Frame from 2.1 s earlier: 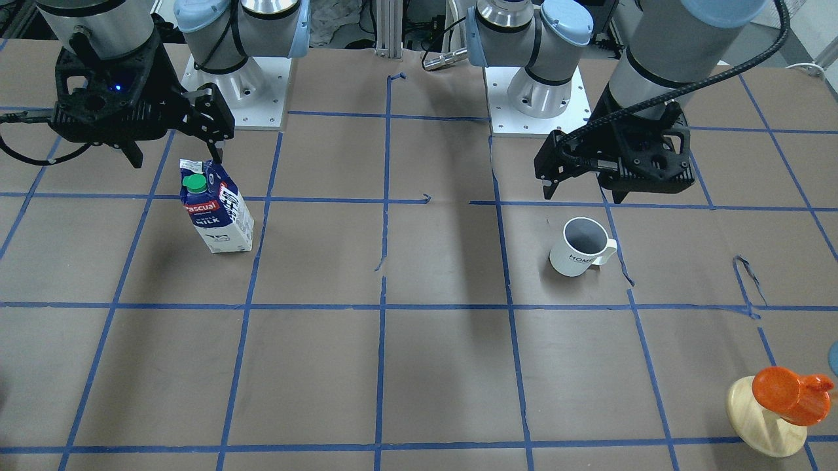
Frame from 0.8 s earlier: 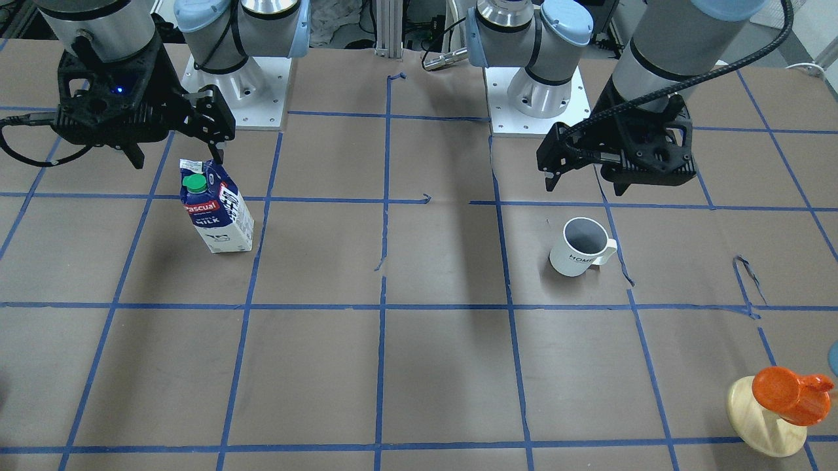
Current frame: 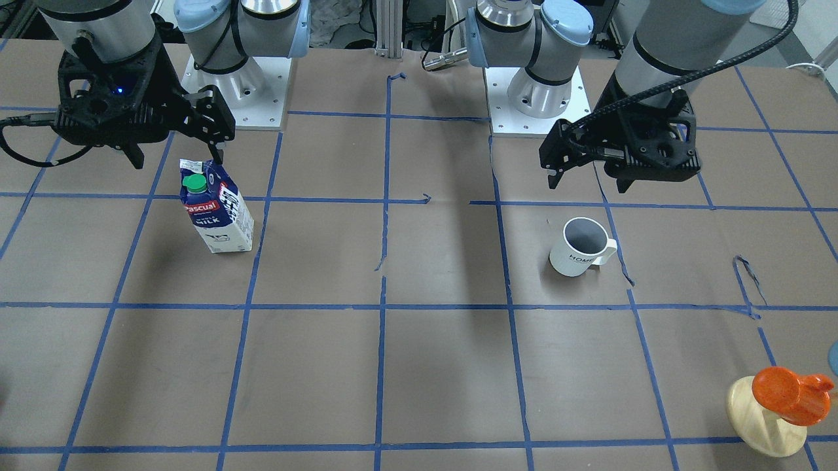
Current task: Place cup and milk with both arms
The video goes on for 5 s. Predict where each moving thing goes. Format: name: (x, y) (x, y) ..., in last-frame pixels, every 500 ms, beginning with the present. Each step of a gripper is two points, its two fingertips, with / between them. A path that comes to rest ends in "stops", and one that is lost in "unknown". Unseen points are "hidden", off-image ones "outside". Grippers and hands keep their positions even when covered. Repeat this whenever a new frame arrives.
white mug: (581, 247) (581, 247) (581, 247) (581, 247) (581, 247) (581, 247) (582, 247) (584, 247) (565, 257) (524, 277) (483, 296)
robot's left gripper: (615, 188)/(553, 185) (615, 186)/(554, 184) (650, 198)/(596, 204) (648, 207)/(606, 220) (624, 210)/(587, 226) (616, 213)/(580, 230) (605, 220)/(579, 234) (598, 228)/(594, 231) (607, 233)/(605, 234) (594, 250)/(592, 251) (520, 270)/(518, 271)

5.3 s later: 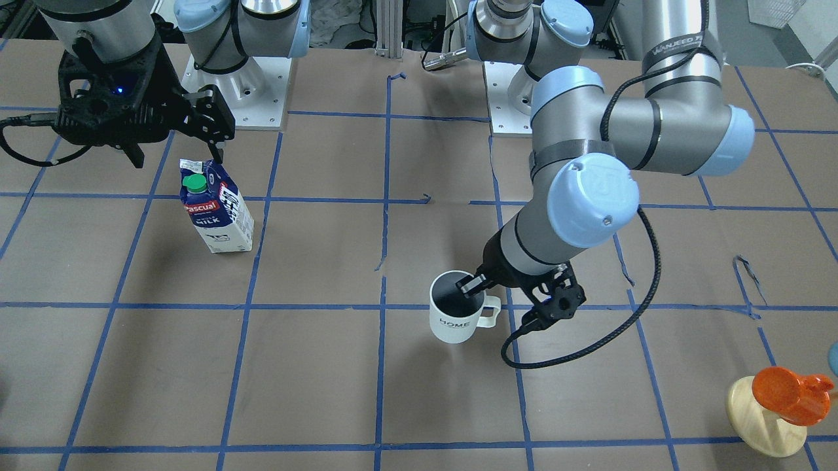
white mug: (460, 307) (436, 319) (413, 330) (389, 341) stops
blue and white milk carton: (217, 208) (217, 208) (217, 208) (217, 208) (217, 208) (217, 208) (217, 208) (209, 222) (201, 239) (192, 255) (219, 308)
robot's left gripper: (477, 285)/(476, 286) (414, 310)/(412, 311) (400, 316)/(398, 318) (419, 307)/(395, 327) (521, 297)/(471, 321) (616, 262)/(563, 282) (633, 226)/(578, 245) (625, 209)/(571, 226) (617, 196)/(564, 212) (616, 203)/(563, 216) (620, 204)/(565, 213)
robot's right gripper: (217, 160)/(145, 162) (217, 160)/(144, 163) (217, 161)/(144, 163) (217, 179)/(146, 183) (220, 190)/(157, 194) (224, 191)/(169, 194) (223, 188)/(174, 191) (217, 186)/(187, 188) (209, 184)/(188, 185) (192, 212)/(169, 214) (209, 283)/(184, 286)

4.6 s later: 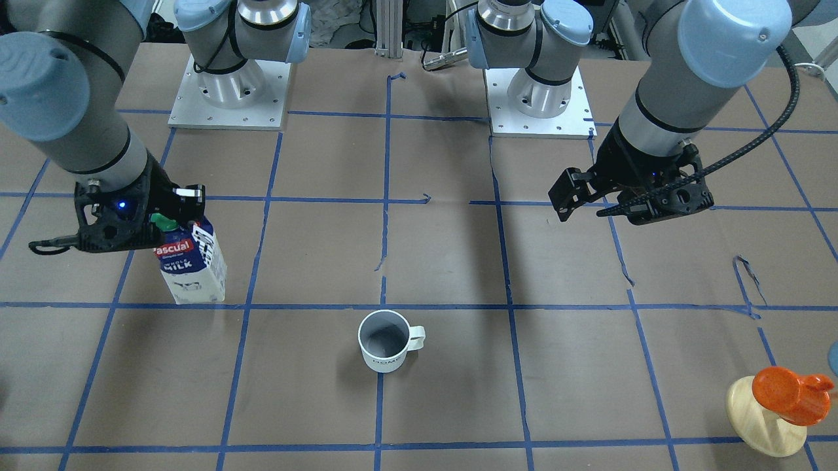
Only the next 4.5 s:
blue and white milk carton: (190, 258) (225, 319) (255, 331) (283, 338) (312, 344) stops
robot's right gripper: (189, 226)/(166, 228) (221, 290)/(196, 293) (302, 304)/(280, 304) (328, 311)/(307, 311) (337, 311)/(303, 310) (323, 288)/(262, 288) (257, 228)/(188, 234) (237, 177)/(169, 183) (230, 164)/(158, 171) (230, 161)/(158, 167)

